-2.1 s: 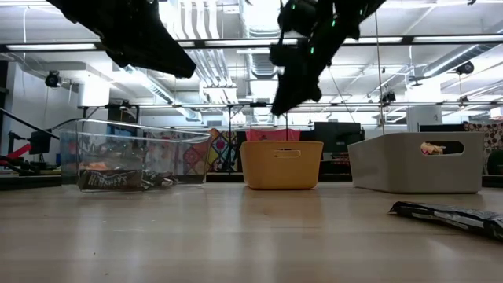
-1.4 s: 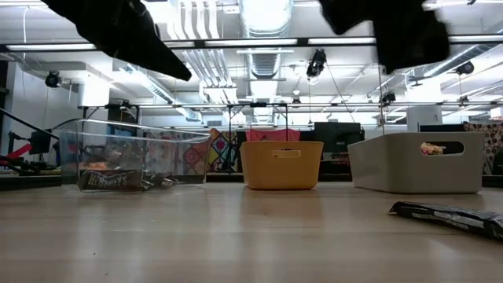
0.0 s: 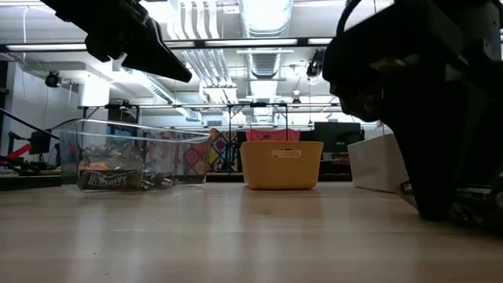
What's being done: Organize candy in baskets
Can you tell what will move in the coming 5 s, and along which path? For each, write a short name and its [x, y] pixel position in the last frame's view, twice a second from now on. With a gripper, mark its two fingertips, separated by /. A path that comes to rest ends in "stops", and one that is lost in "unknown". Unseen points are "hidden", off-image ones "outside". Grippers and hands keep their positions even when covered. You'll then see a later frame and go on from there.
Hershey's chocolate bar: [463, 206] [442, 193] [318, 123] [277, 113] [289, 109] [278, 79] [272, 73] [266, 66] [265, 71] [267, 83] [246, 74]
robot's left gripper: [188, 76]/[188, 78] [188, 81]/[186, 81] [190, 39]/[179, 27] [229, 49]/[222, 37] [259, 49]/[260, 38] [255, 60]/[260, 42] [240, 83]/[241, 63] [244, 75]/[247, 60] [245, 68]/[246, 66] [243, 68]/[243, 62] [249, 61]/[249, 60]
robot's right gripper: [436, 217]/[462, 222] [426, 204]/[430, 206] [304, 129]/[304, 132] [263, 110]/[261, 112] [291, 128]/[288, 129] [263, 68]/[261, 70] [300, 101]/[297, 102] [251, 61]/[250, 63] [248, 69]/[247, 70] [254, 82]/[253, 83] [252, 79]/[250, 82]

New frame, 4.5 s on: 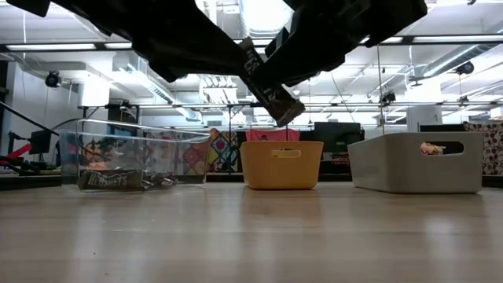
Hershey's chocolate bar: [267, 83] [246, 74] [214, 68] [153, 79] [146, 110] [148, 127] [138, 154] [130, 175] stops
robot's left gripper: [243, 68]/[243, 62] [249, 61]/[249, 60] [200, 49]/[200, 49] [142, 69]/[142, 69] [139, 94]/[139, 94] [142, 112]/[142, 112] [136, 119]/[136, 119] [144, 86]/[144, 82] [124, 45]/[118, 40] [120, 59]/[114, 55] [106, 46]/[99, 41]
robot's right gripper: [254, 82]/[253, 83] [252, 79]/[250, 82] [251, 66]/[247, 77] [249, 63]/[246, 76] [248, 61]/[244, 74] [248, 61]/[244, 74] [248, 61]/[244, 75] [248, 62]/[244, 73] [274, 51]/[267, 61] [312, 49]/[305, 58] [337, 42]/[331, 49]

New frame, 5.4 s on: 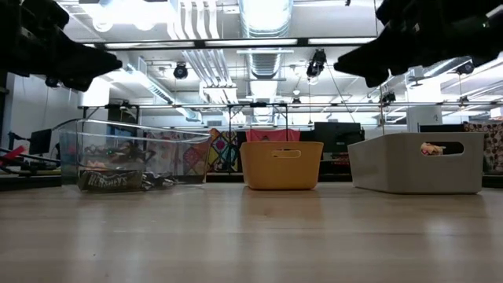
robot's left gripper: [118, 64]/[115, 61] [104, 50]/[101, 48] [112, 62]/[112, 61] [113, 65]/[113, 65] stops
robot's right gripper: [337, 58]/[334, 63] [363, 70]/[359, 75] [378, 68]/[373, 72] [381, 89]/[376, 93] [381, 90]/[376, 94] [391, 79]/[385, 82] [406, 73]/[398, 76] [409, 70]/[401, 76] stops

